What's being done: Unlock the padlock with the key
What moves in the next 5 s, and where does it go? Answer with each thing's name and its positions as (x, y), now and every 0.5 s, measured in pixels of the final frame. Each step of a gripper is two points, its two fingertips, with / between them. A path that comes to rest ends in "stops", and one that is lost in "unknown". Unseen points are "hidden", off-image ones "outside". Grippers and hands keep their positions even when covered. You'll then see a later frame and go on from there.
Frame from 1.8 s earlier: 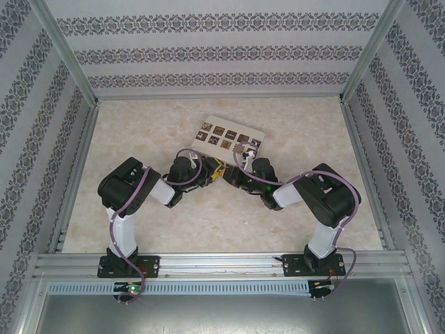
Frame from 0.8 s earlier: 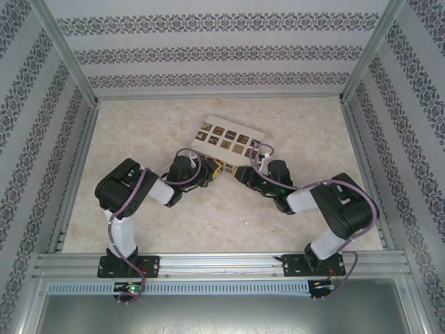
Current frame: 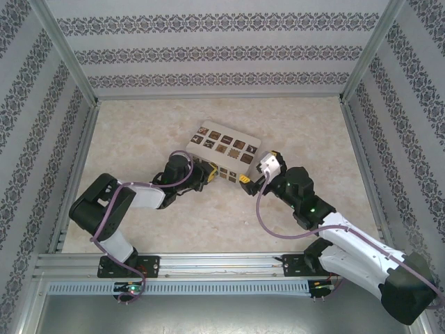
robot's right gripper: (241, 174)/(262, 156) (234, 193)/(242, 171) (227, 186)/(229, 175) (221, 183)/(223, 176) (218, 182)/(219, 178) (217, 180)/(217, 179) (216, 179)/(217, 178) (217, 178)/(217, 177) (216, 176)/(216, 176) (215, 178)/(216, 177) (218, 182)/(218, 182)

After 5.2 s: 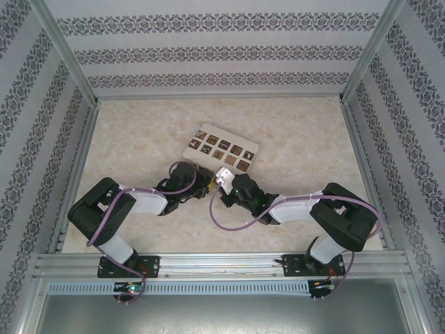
beige box with picture squares: (220, 153) (223, 157) (232, 163) (234, 165) (235, 166) (235, 166) (235, 166) (234, 165) (231, 163) (229, 161) (228, 160)
small blue padlock: hidden (219, 179) (237, 184) (244, 189) (247, 193) (244, 194) (242, 195) (240, 194) (238, 191) (237, 188) (236, 187)
small silver key: hidden hidden hidden hidden (250, 198) (246, 200) (242, 201) (239, 200) (237, 196) (235, 193) (235, 192)
robot's left gripper: (213, 179)/(215, 175) (199, 175)/(205, 166) (171, 162)/(183, 155) (167, 159)/(181, 153) (167, 159)/(181, 152) (166, 159)/(182, 152) (170, 159)/(188, 152) (173, 167)/(190, 159) (183, 166)/(196, 160) (204, 158)/(213, 154) (212, 161)/(219, 158)
robot's right gripper: (219, 183)/(219, 183) (227, 183)/(227, 183) (242, 187)/(242, 186) (251, 195)/(251, 195) (251, 202)/(251, 202) (245, 200)/(253, 201) (243, 189)/(257, 189) (237, 175)/(251, 174) (241, 180)/(253, 179) (239, 181)/(247, 180) (237, 181)/(244, 180)

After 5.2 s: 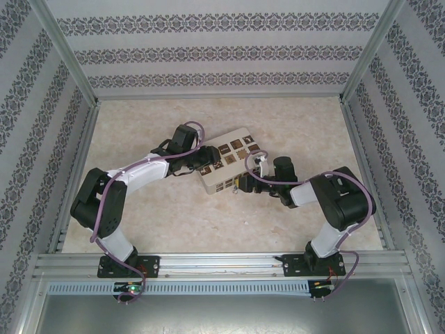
small blue padlock: (236, 186) (236, 186) (234, 185) (235, 186) (236, 186) (236, 184) (237, 179) (238, 177) (244, 176) (250, 171) (254, 171)
small silver key: (235, 191) (235, 191) (232, 190) (233, 191) (233, 191) (233, 188) (233, 184) (234, 182) (239, 181) (245, 176) (250, 176)
robot's left gripper: (212, 161)/(219, 158) (212, 161)/(220, 157) (213, 161)/(220, 157) (212, 160)/(219, 157) (212, 160)/(219, 157) (211, 160)/(219, 157) (211, 161)/(218, 157) (211, 161)/(218, 157) (211, 161)/(218, 157) (206, 160)/(214, 156) (183, 156)/(198, 152)
robot's right gripper: (236, 181)/(243, 180) (234, 181)/(240, 180) (235, 182)/(239, 181) (238, 182)/(238, 182) (239, 181)/(239, 181) (240, 178)/(241, 178) (242, 173)/(242, 174) (243, 172)/(243, 172) (249, 171)/(249, 171) (255, 166)/(255, 166) (258, 168)/(258, 168)

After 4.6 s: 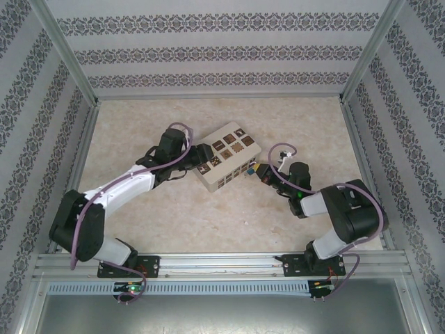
small blue padlock: (251, 170) (254, 171) (258, 181) (259, 189) (258, 195) (256, 202) (254, 208) (252, 214) stops
small silver key: (246, 175) (251, 177) (254, 187) (256, 196) (256, 203) (255, 209) (254, 216) (254, 222) stops
robot's left gripper: (203, 157)/(212, 153) (178, 155)/(195, 152) (165, 144)/(189, 150) (170, 160)/(190, 177) (173, 165)/(190, 184) stops
robot's right gripper: (256, 166)/(256, 166) (259, 167)/(259, 167) (260, 175)/(261, 175) (261, 186)/(262, 186) (259, 191)/(259, 191) (256, 197)/(257, 197) (253, 204)/(253, 204) (252, 209)/(252, 209) (251, 211)/(251, 211) stops

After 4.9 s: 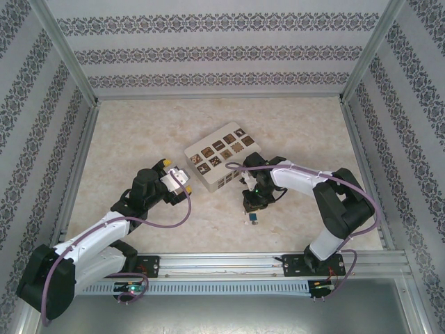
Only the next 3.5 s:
robot's left gripper: (172, 164)/(187, 185) (172, 164)/(187, 185) (162, 158)/(182, 176) (138, 157)/(164, 161) (125, 154)/(150, 153) (122, 148)/(148, 146) (132, 160)/(156, 161) (128, 154)/(152, 153)
robot's right gripper: (248, 211)/(251, 211) (250, 199)/(256, 198) (268, 168)/(281, 167) (290, 155)/(310, 156) (301, 155)/(325, 160) (301, 153)/(324, 158) (295, 154)/(317, 156) (288, 154)/(311, 154)

